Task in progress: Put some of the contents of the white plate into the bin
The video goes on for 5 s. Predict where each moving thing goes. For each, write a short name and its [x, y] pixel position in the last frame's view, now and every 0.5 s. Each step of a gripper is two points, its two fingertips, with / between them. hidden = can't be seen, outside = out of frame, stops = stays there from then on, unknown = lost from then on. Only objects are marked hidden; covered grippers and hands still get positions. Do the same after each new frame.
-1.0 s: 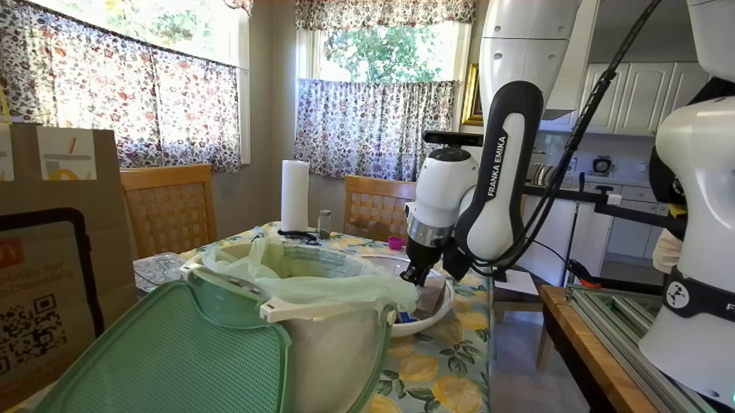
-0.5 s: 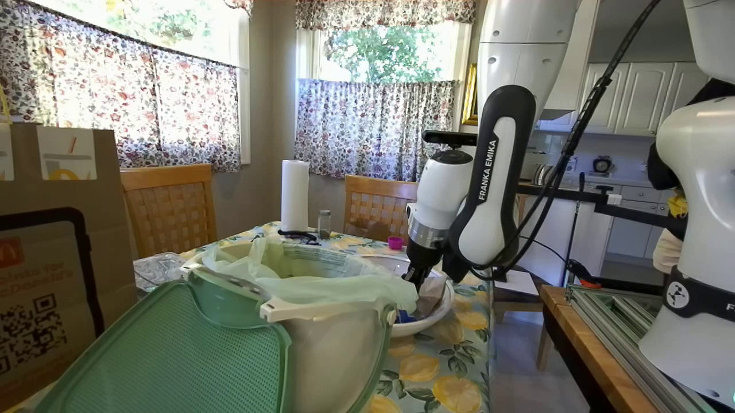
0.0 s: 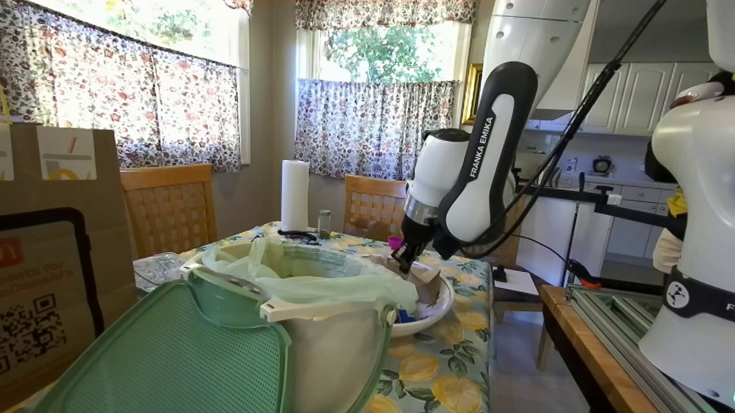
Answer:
brown paper sheet: [408, 286] [391, 267] [374, 250] [353, 235] [323, 212] [322, 201] [329, 223] [323, 220] [317, 218] [306, 213] [284, 204]
gripper: [403, 270]/[403, 270] [378, 247]/[378, 247] [366, 230]/[366, 230] [349, 217]/[348, 217] [331, 186]/[331, 186] [328, 160]/[328, 160] [343, 211]/[343, 211] [350, 245]/[350, 245] [328, 218]/[328, 218] [305, 181]/[305, 181] [284, 156]/[284, 156]

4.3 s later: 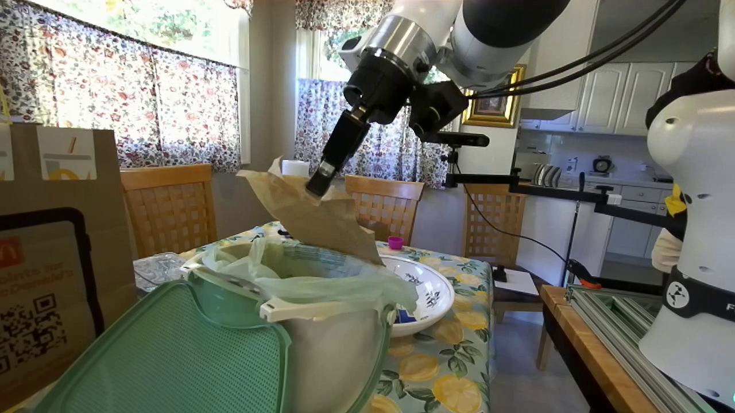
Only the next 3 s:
brown paper sheet: [314, 216] [292, 207] [270, 198] [250, 193] [267, 229] [284, 266] [294, 288]
gripper: [313, 192]/[313, 192] [291, 164]/[291, 164] [270, 145]/[270, 145] [263, 155]/[263, 155] [297, 223]/[297, 223] [316, 250]/[316, 255] [338, 214]/[328, 228]

